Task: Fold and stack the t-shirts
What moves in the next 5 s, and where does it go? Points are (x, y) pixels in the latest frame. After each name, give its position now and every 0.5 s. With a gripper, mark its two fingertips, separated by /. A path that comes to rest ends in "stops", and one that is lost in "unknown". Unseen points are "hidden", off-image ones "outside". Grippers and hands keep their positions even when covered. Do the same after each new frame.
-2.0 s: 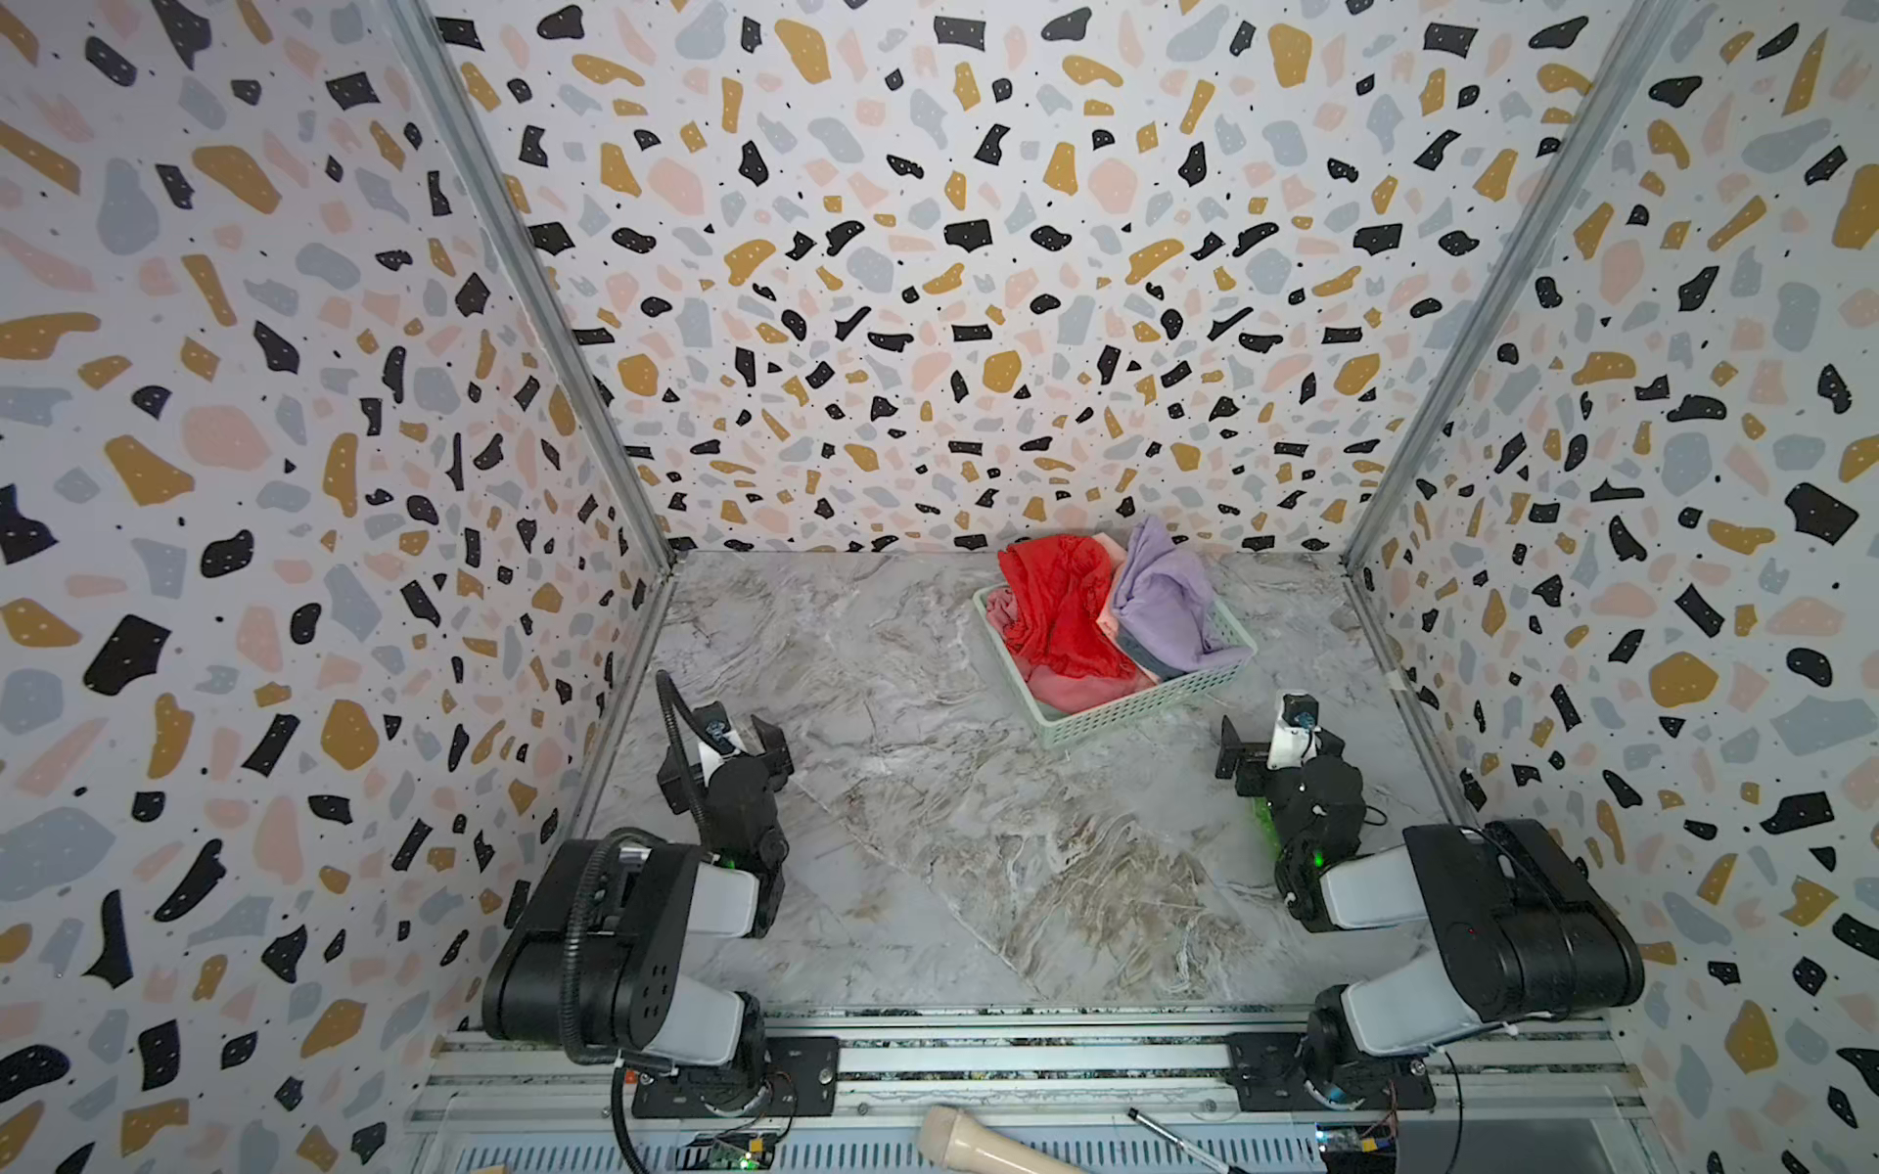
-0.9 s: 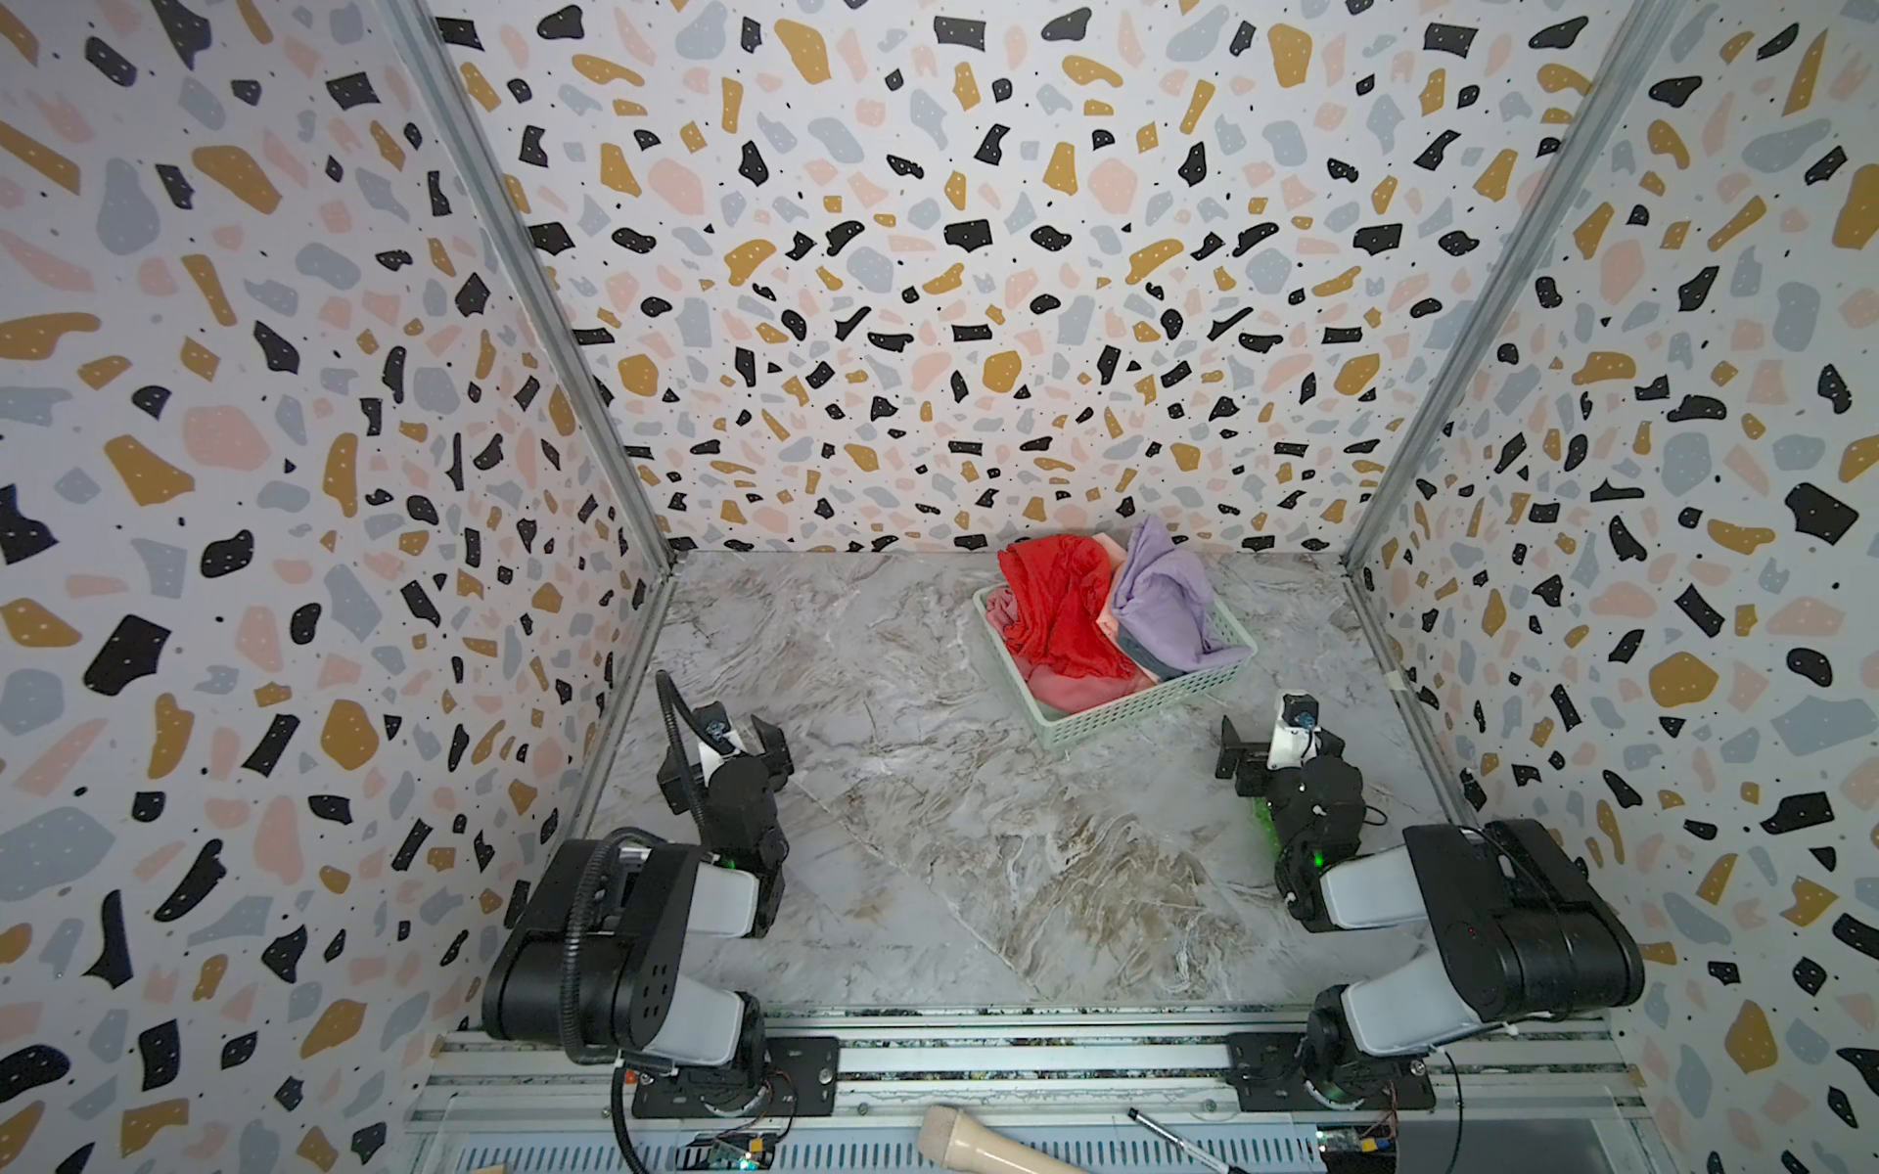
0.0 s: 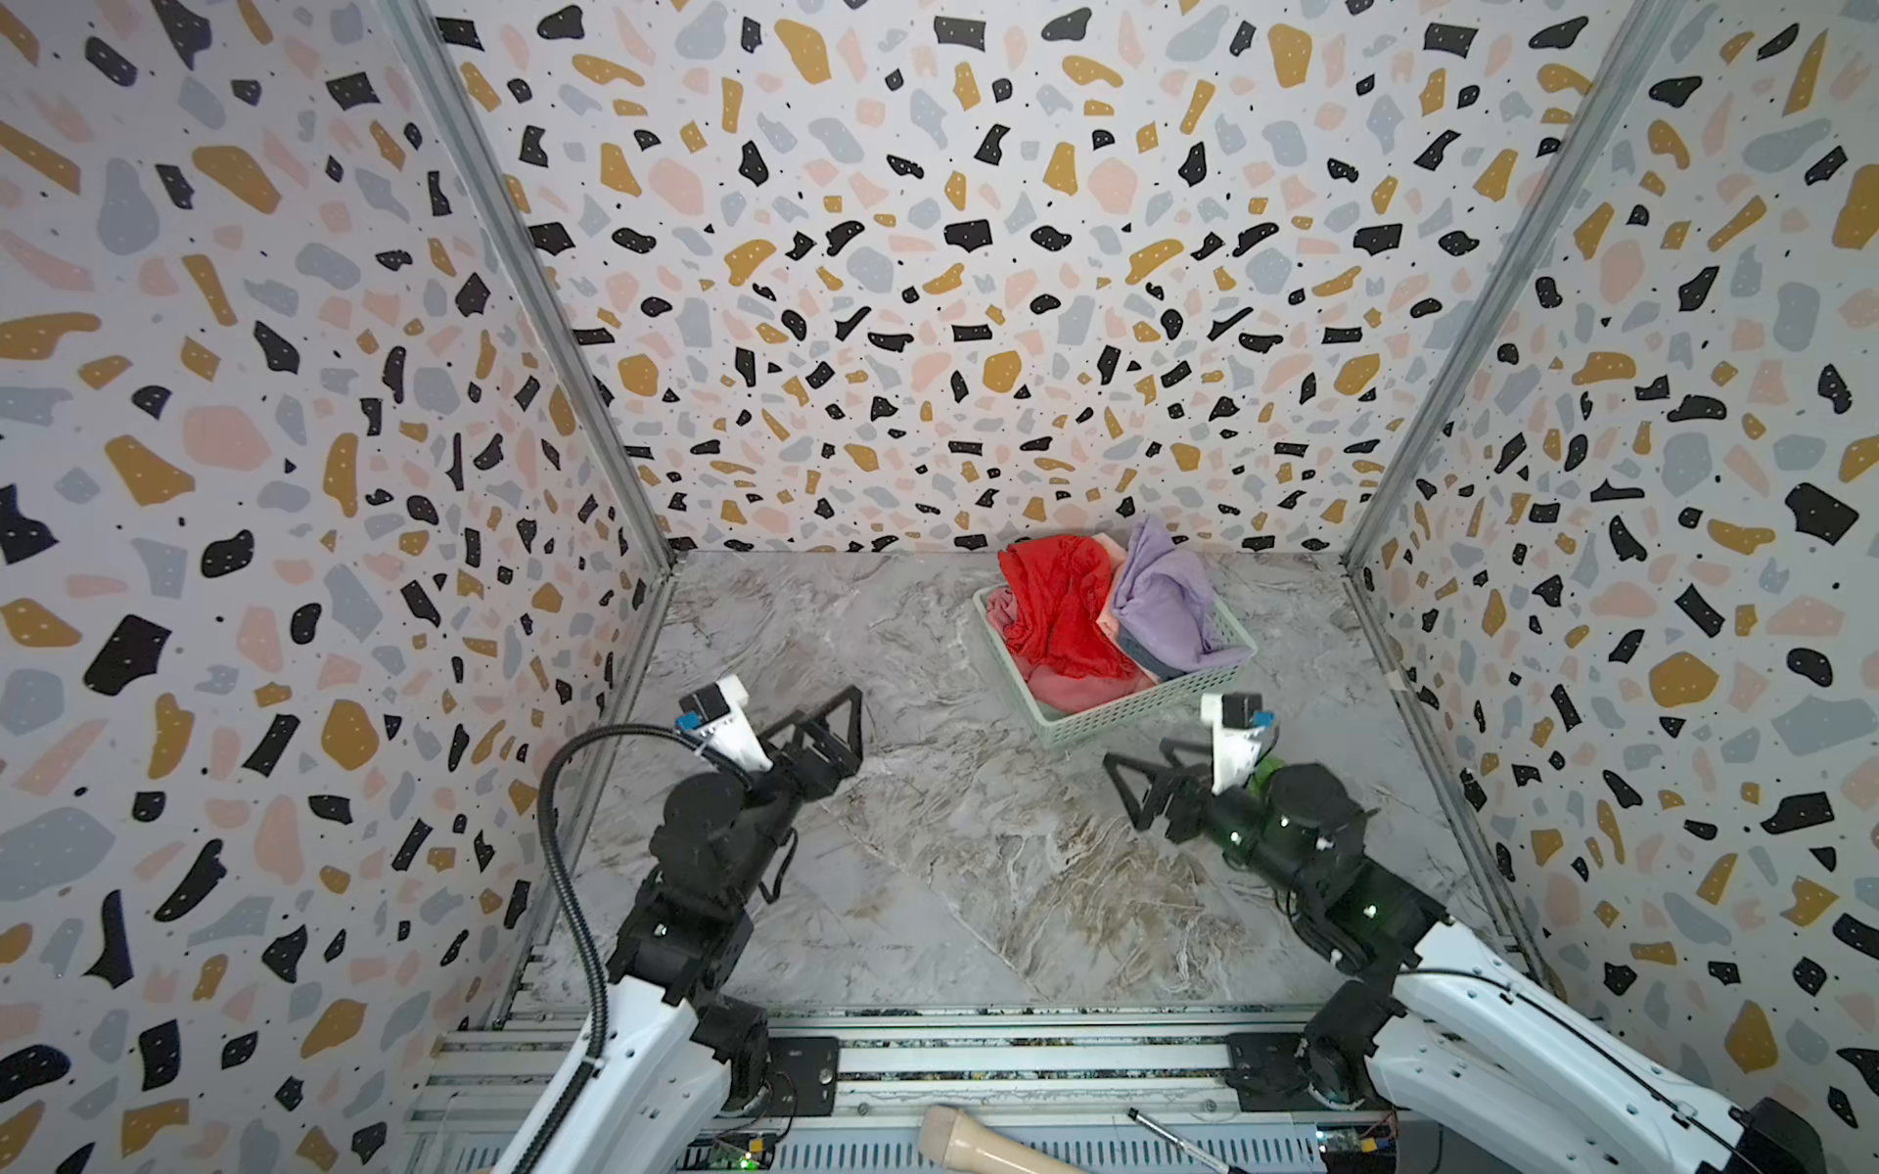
lavender t-shirt: (1166, 599) (1166, 599) (1166, 599) (1172, 591) (1140, 615) (983, 746) (945, 771) stops
robot's left gripper: (806, 714)/(856, 691) (948, 808)/(990, 792) (948, 676)/(1023, 681) (930, 691)/(1007, 701) (889, 701)/(968, 704) (824, 712)/(906, 705) (802, 728)/(884, 716) (853, 779)/(925, 771) (858, 741)/(889, 731) (892, 711)/(892, 711) (864, 746)/(888, 741)
robot's right gripper: (1109, 759)/(1157, 747) (1069, 852)/(1109, 847) (1159, 607)/(1215, 615) (1125, 599)/(1127, 599) (1160, 534)/(1163, 534) (982, 609)/(983, 608) (970, 681)/(1010, 659) (999, 757)/(1038, 737) (967, 758)/(1005, 743) (974, 731)/(1011, 720) (978, 746)/(1014, 730)

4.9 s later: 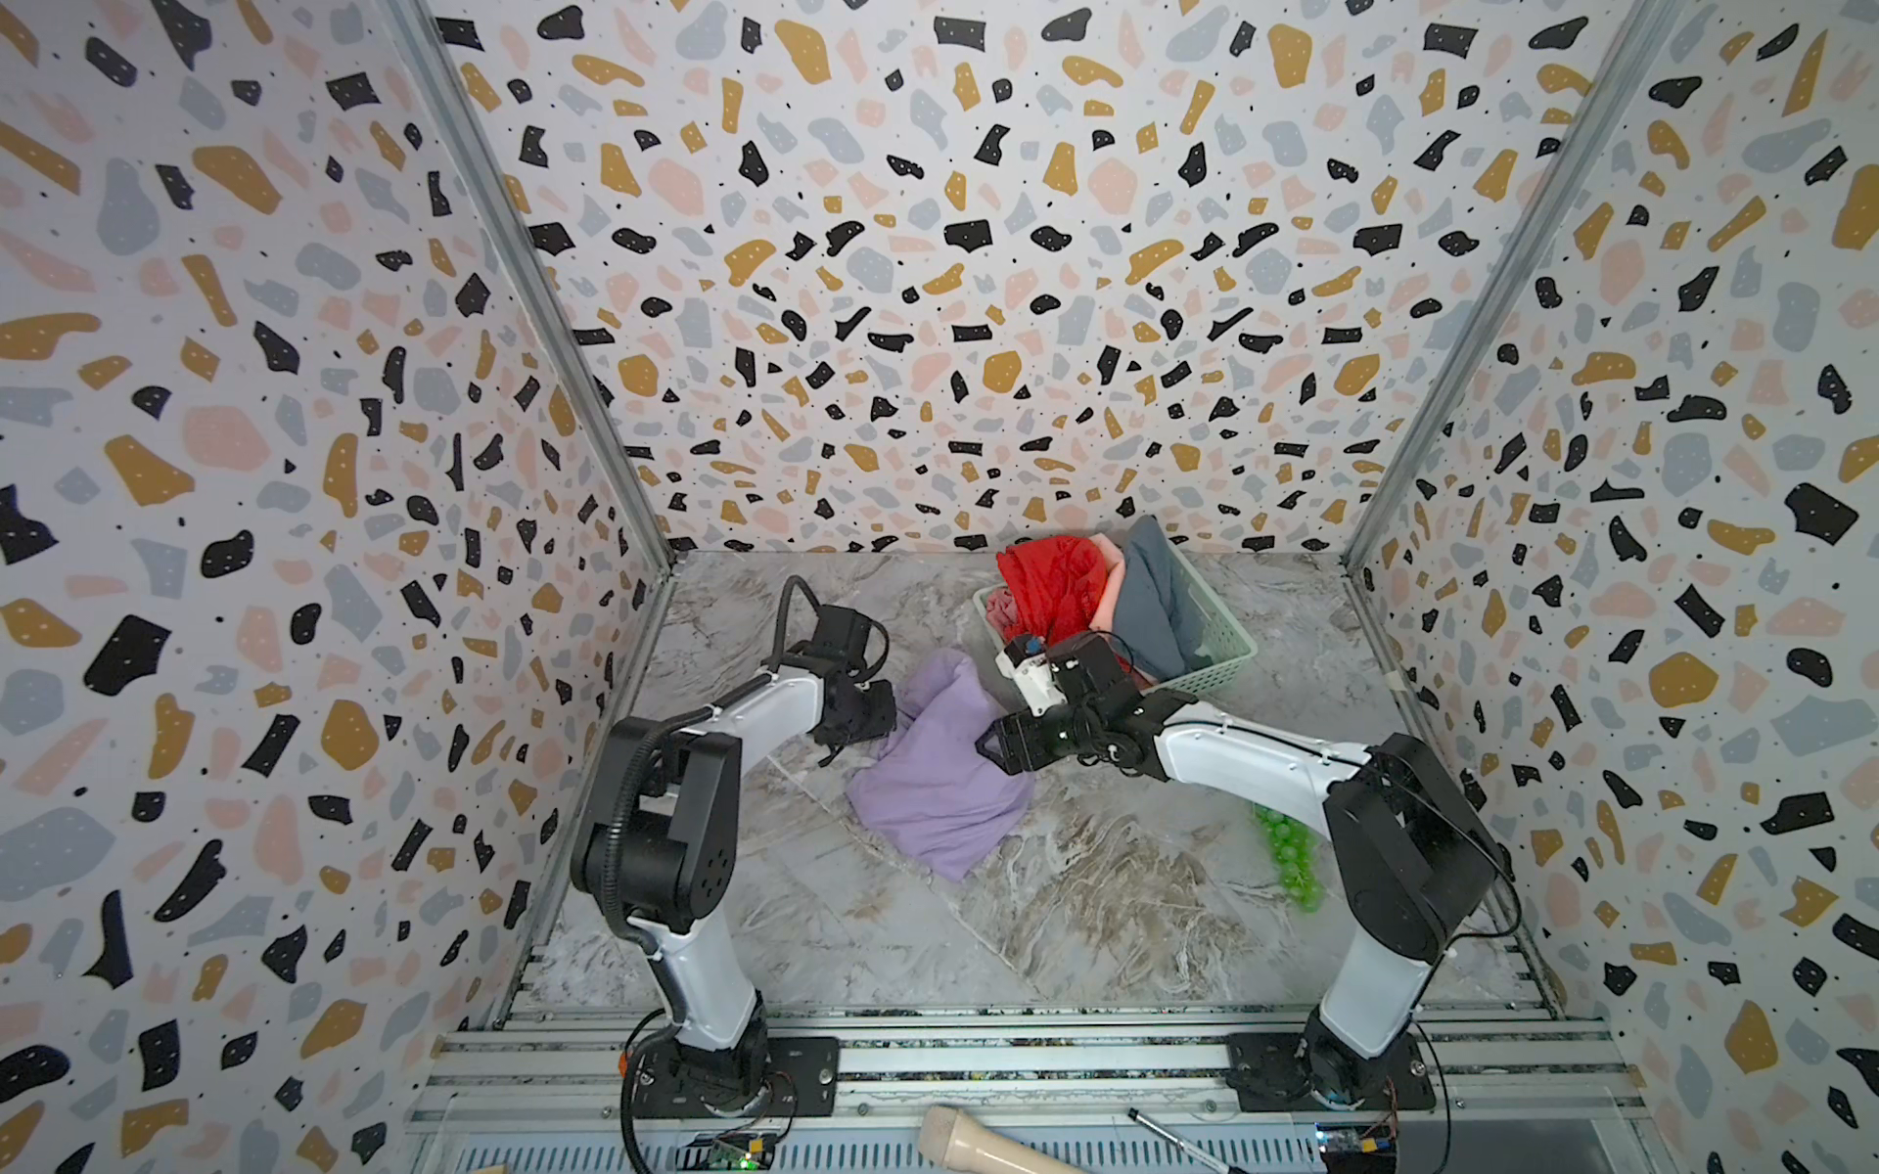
lavender t-shirt: (939, 766) (939, 766) (825, 666) (798, 589) (924, 569) (1015, 659) (1010, 699) (1007, 731) (1007, 731) (984, 690) (952, 619)
pale green basket: (1113, 640) (1113, 640) (1116, 631) (1170, 599) (1303, 587) stops
red t-shirt: (1060, 613) (1060, 613) (1063, 605) (1113, 565) (1260, 547) stops
grey-blue t-shirt: (1157, 605) (1157, 605) (1160, 599) (1206, 568) (1349, 552) (1365, 552) stops
robot's left gripper: (870, 727)/(887, 724) (879, 746)/(880, 746) (829, 479)/(829, 479) (801, 391)/(801, 391) (917, 232)/(917, 232) (847, 545)/(874, 529) (823, 680)/(867, 666) (919, 671)/(951, 660) (943, 659)/(958, 652) (958, 614)/(958, 614) (854, 214)/(854, 214)
robot's right gripper: (978, 746)/(1015, 731) (975, 752)/(1010, 734) (981, 724)/(1020, 713) (996, 648)/(1037, 649) (1152, 586)/(1187, 602) (1133, 556)/(1169, 567) (1071, 697)/(1112, 700) (1098, 713)/(1143, 716) (1117, 718)/(1166, 721) (1127, 721)/(1176, 725) (1139, 699)/(1185, 706)

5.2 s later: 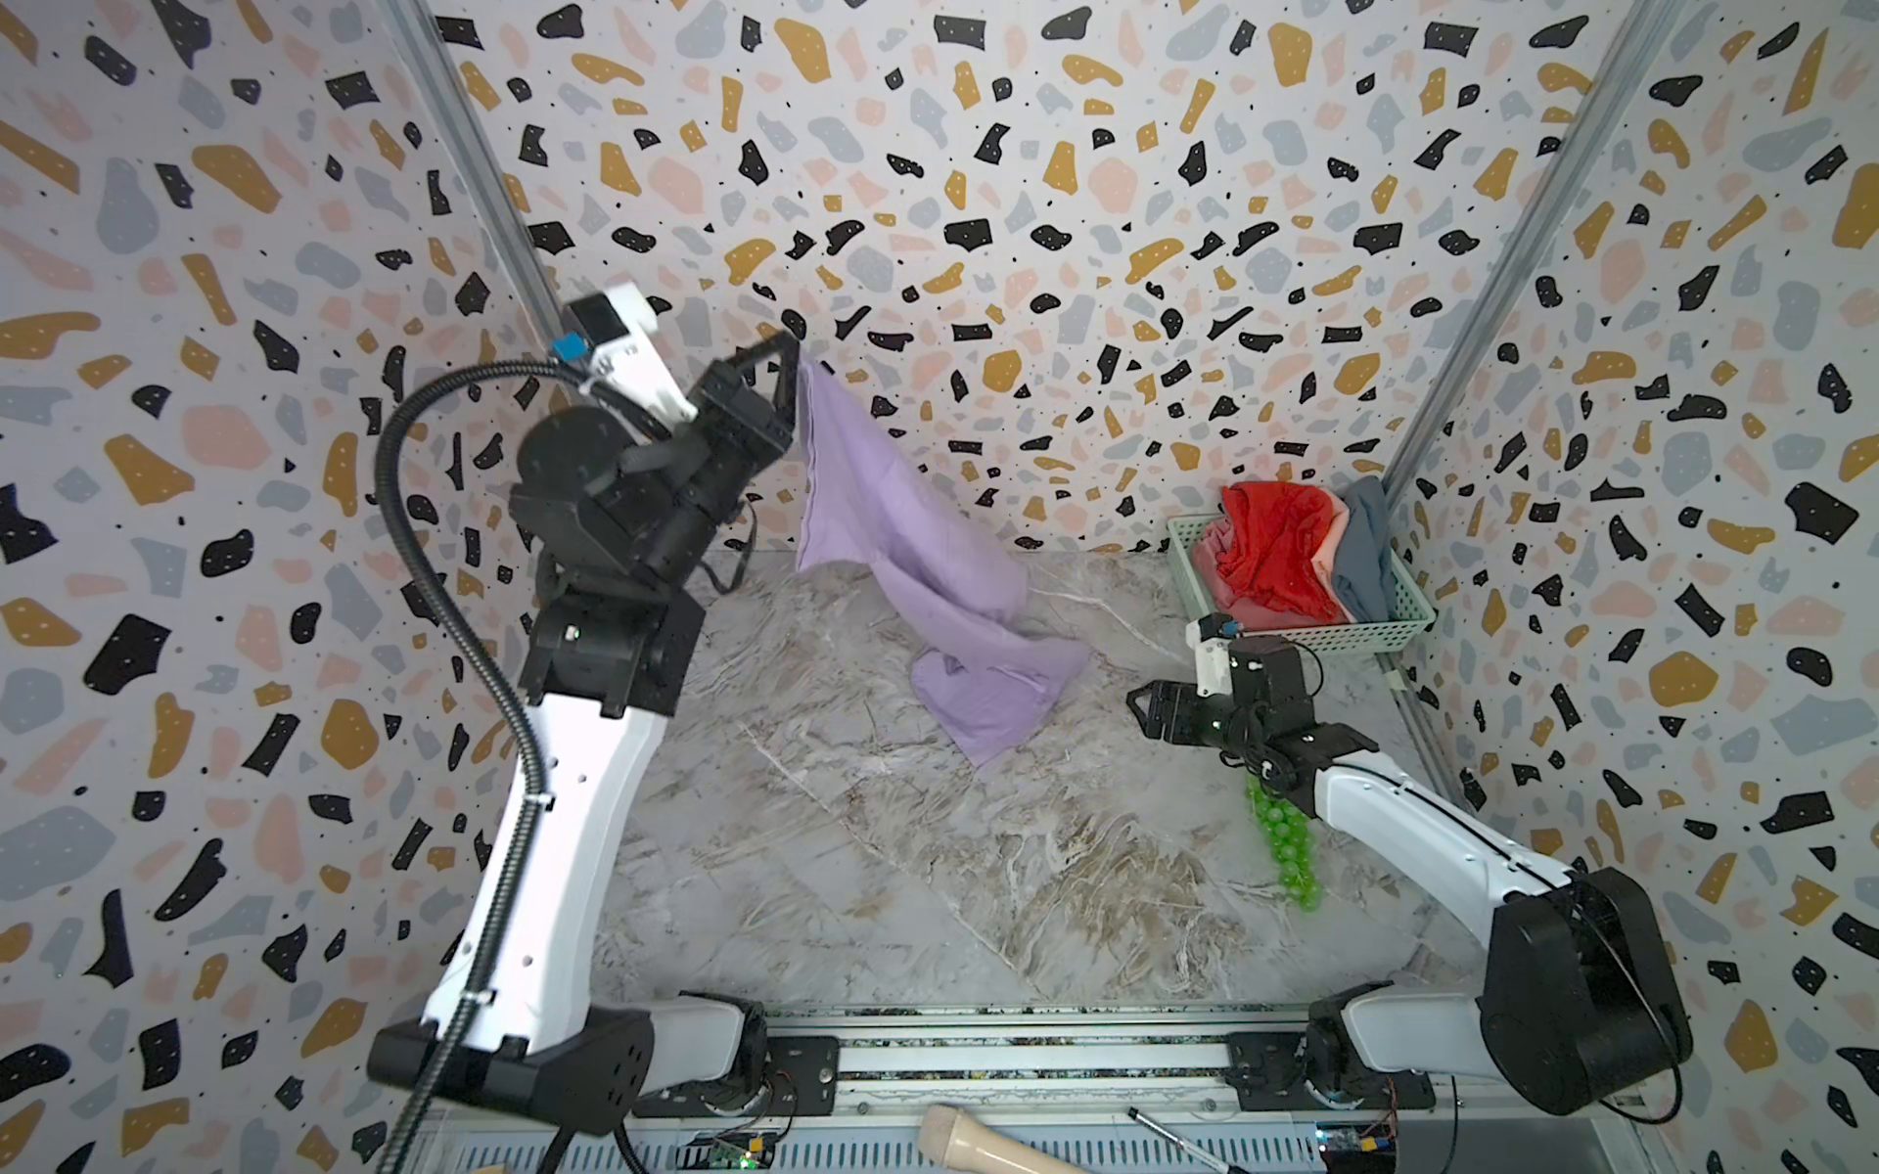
lavender t-shirt: (934, 575) (936, 655) (914, 612) (891, 633) (906, 651) (813, 656) (828, 674) (821, 636) (931, 683) (937, 696) (943, 696)
robot's left gripper: (791, 340)/(791, 340) (818, 491)/(818, 490) (775, 404)/(775, 404) (769, 418)/(769, 418) (675, 436)/(675, 436) (471, 407)/(471, 406) (504, 289)/(504, 289) (644, 261)/(644, 261) (795, 411)/(830, 398) (769, 640)/(809, 622) (776, 862)/(812, 837)
robot's right gripper: (1129, 697)/(1174, 703) (1026, 751)/(1067, 742) (987, 712)/(1027, 716) (983, 710)/(983, 710) (1095, 564)/(1095, 564) (1208, 476)/(1208, 476) (1171, 518)/(1171, 518) (1134, 591)/(1134, 591) (1103, 576)/(1133, 586) (1115, 668)/(1156, 673) (1108, 782)/(1155, 778)

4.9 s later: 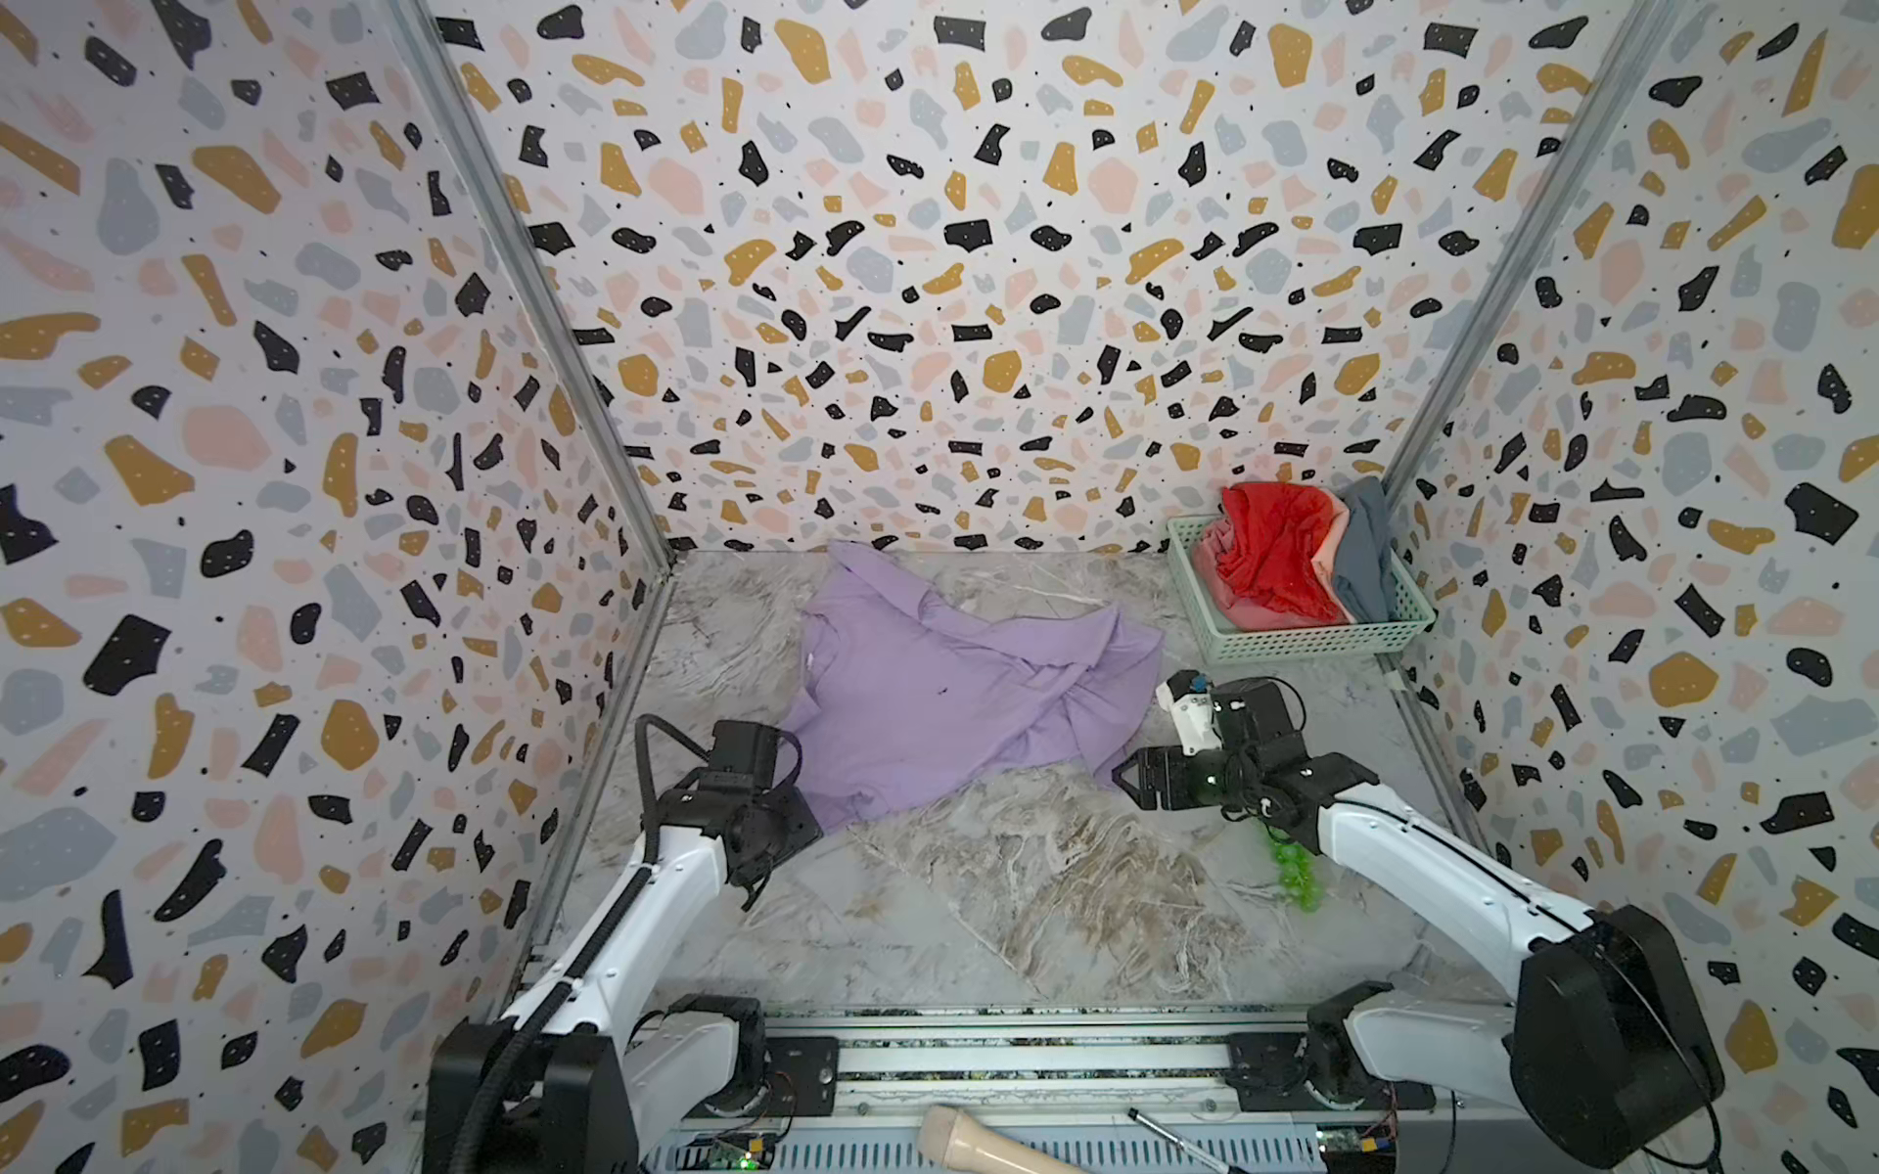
lavender t-shirt: (943, 696) (943, 696) (943, 696) (943, 696) (939, 695) (914, 670) (891, 670) (918, 595) (913, 629) (934, 690) (934, 690)
robot's left gripper: (775, 851)/(810, 826) (790, 851)/(821, 831) (809, 834)/(809, 834) (807, 808)/(807, 808) (785, 745)/(785, 745) (583, 548)/(584, 548) (626, 484)/(626, 484) (586, 272)/(586, 272) (623, 607)/(623, 607) (666, 711)/(706, 671) (777, 732)/(814, 697)
robot's right gripper: (1113, 775)/(1158, 772) (1103, 804)/(1154, 795) (1101, 801)/(1153, 794) (1083, 796)/(1124, 783) (1122, 737)/(1122, 737) (1228, 568)/(1228, 568) (1202, 488)/(1202, 488) (1255, 368)/(1255, 368) (1224, 630)/(1224, 630) (1219, 647)/(1257, 657) (1101, 688)/(1136, 695)

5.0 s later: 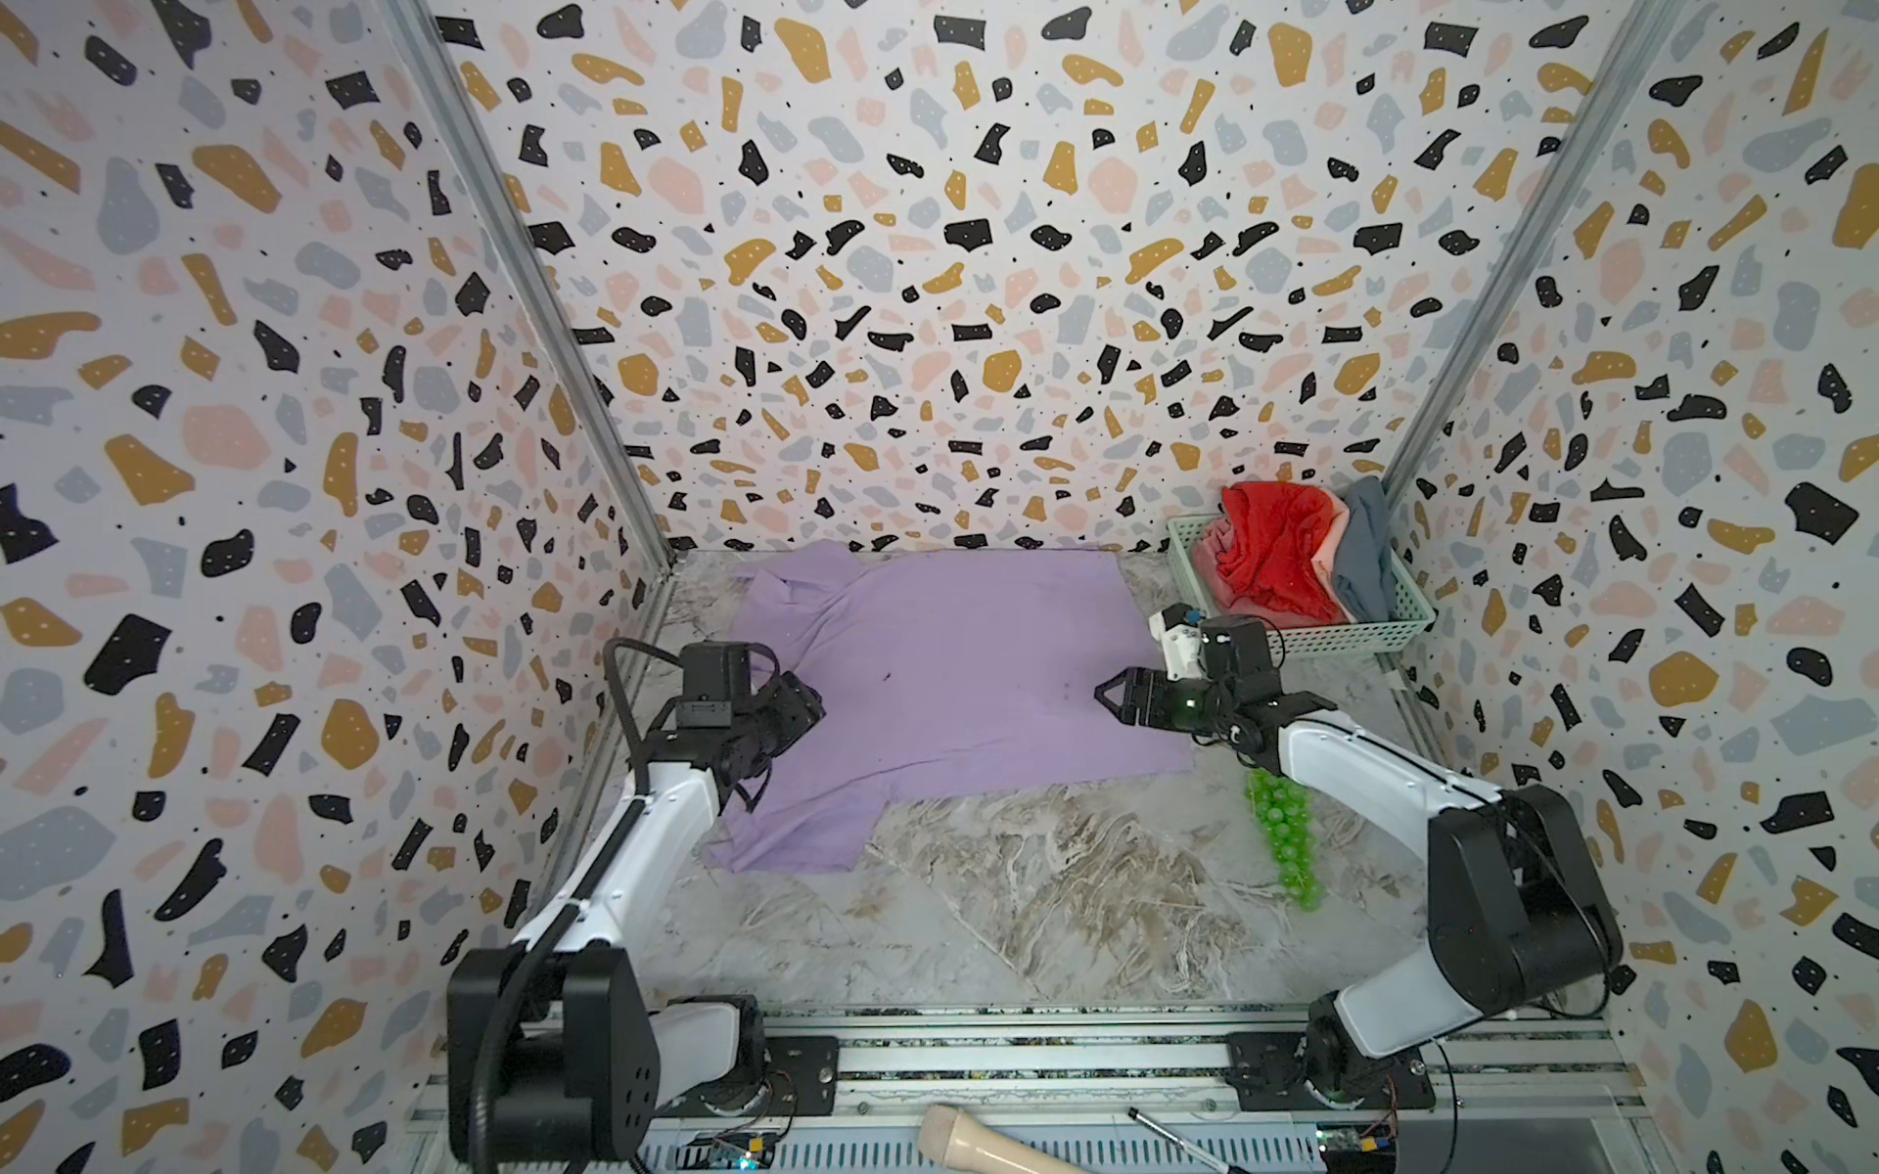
robot's left gripper: (779, 732)/(816, 698) (798, 761)/(834, 728) (784, 689)/(823, 665) (707, 718)/(759, 691) (709, 868)/(747, 832) (733, 814)/(738, 809) (748, 803)/(748, 803) (748, 786)/(748, 786) (727, 836)/(727, 836) (707, 859)/(740, 823) (750, 739)/(785, 699)
robot's right gripper: (1099, 691)/(1134, 698) (1078, 719)/(1118, 728) (1063, 684)/(1104, 693) (1098, 678)/(1144, 686) (1143, 724)/(1191, 739) (1162, 727)/(1210, 745) (1137, 751)/(1180, 761) (1141, 736)/(1151, 738) (1173, 786)/(1173, 786) (1166, 781)/(1201, 785) (1091, 643)/(1128, 648)

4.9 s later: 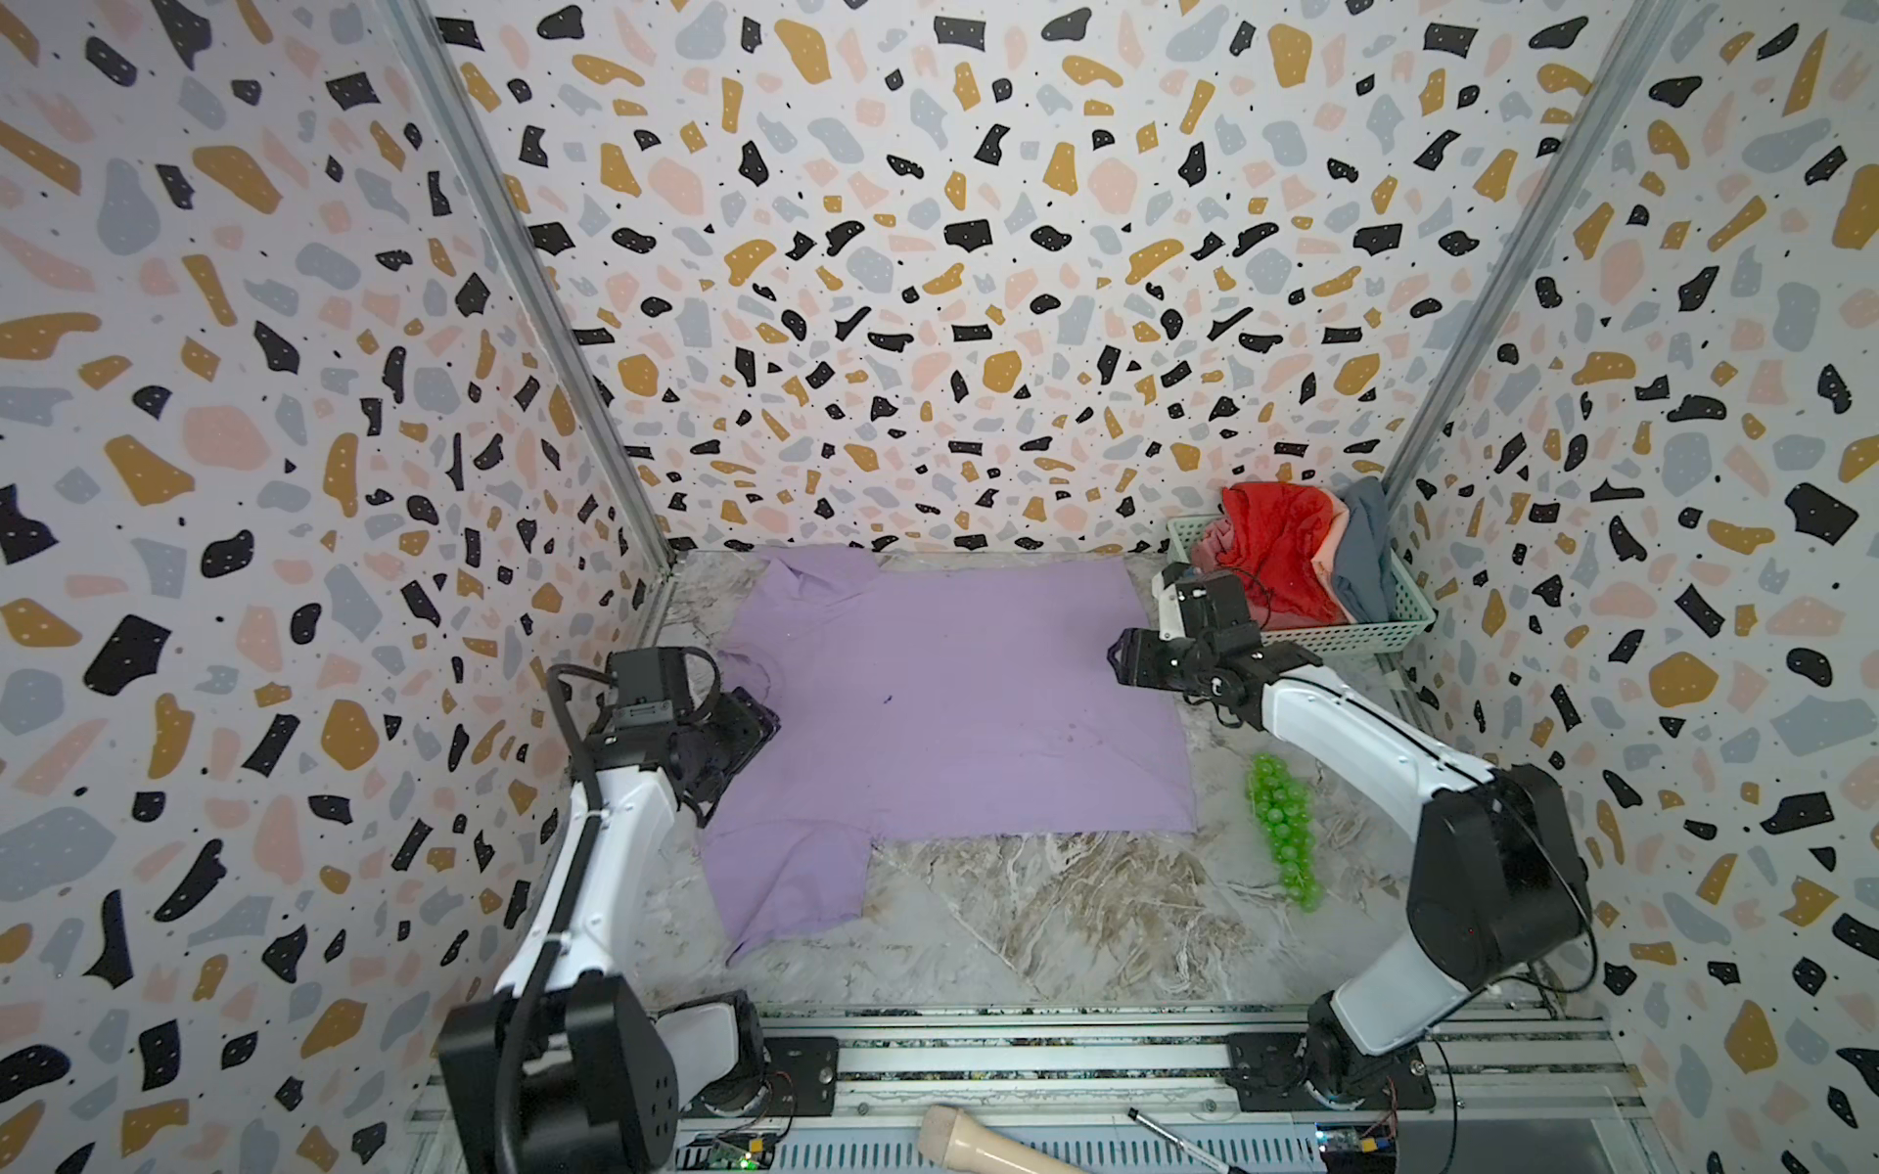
robot's left gripper: (740, 759)/(776, 718) (780, 669)/(810, 635) (774, 693)/(805, 661) (764, 710)/(796, 677) (783, 586)/(815, 563) (775, 616)/(804, 591) (751, 627)/(783, 603) (742, 608)/(773, 587) (783, 600)/(803, 588) (792, 597)/(792, 597) (775, 570)/(775, 570)
robot's right gripper: (1108, 654)/(1147, 660) (1067, 633)/(1100, 640) (1081, 660)/(1112, 668) (1089, 680)/(1122, 687) (1099, 588)/(1131, 597) (1092, 601)/(1120, 610) (1105, 622)/(1137, 632) (1112, 593)/(1149, 604) (1113, 599)/(1150, 610) (1114, 601)/(1114, 601) (1129, 559)/(1129, 559)

